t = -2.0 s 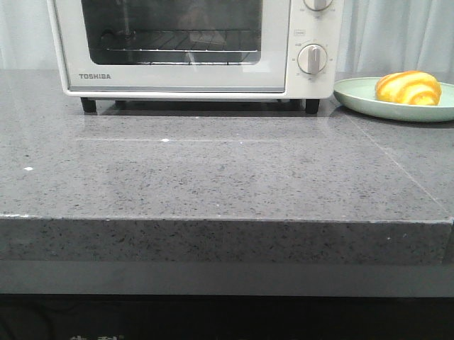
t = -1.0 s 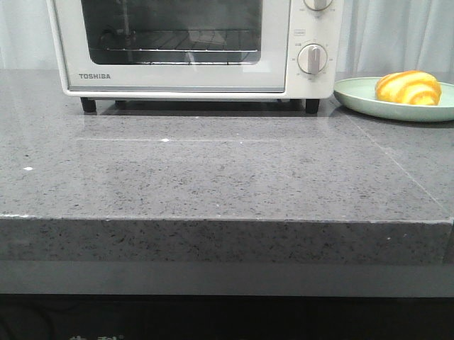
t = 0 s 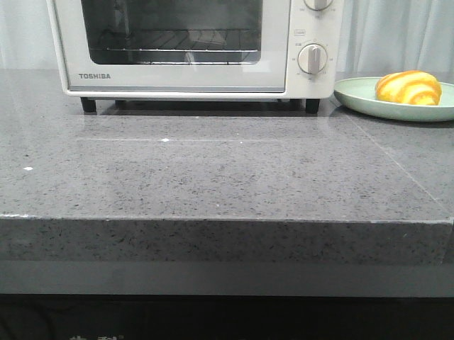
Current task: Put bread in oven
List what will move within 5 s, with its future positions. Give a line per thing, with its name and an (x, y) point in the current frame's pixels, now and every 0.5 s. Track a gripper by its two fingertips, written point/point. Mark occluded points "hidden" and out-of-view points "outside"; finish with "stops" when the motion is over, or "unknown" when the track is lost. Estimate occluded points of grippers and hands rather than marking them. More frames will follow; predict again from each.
toaster oven door with glass window: (174, 41) (174, 41) (174, 41) (174, 41) (173, 42) (169, 65) (162, 117) stops
golden croissant bread: (409, 89) (409, 89) (409, 89) (409, 89) (409, 89) (409, 89) (409, 89) (409, 89) (409, 89) (416, 68) (423, 47)
robot's right gripper: outside outside outside outside outside outside outside outside (444, 59)/outside (401, 101)/(447, 103) (404, 104)/(433, 106)

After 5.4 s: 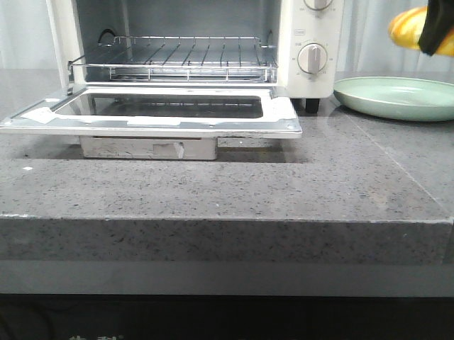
golden croissant bread: (428, 31) (395, 25) (261, 12) (188, 18) (185, 35) (189, 38) stops
robot's right gripper: (428, 39)/outside (410, 38)/(448, 44) (248, 27)/(285, 33) (168, 32)/(200, 28) (177, 52)/(202, 40) (168, 51)/(210, 33) (201, 21)/(253, 7) (438, 17)/outside outside stops

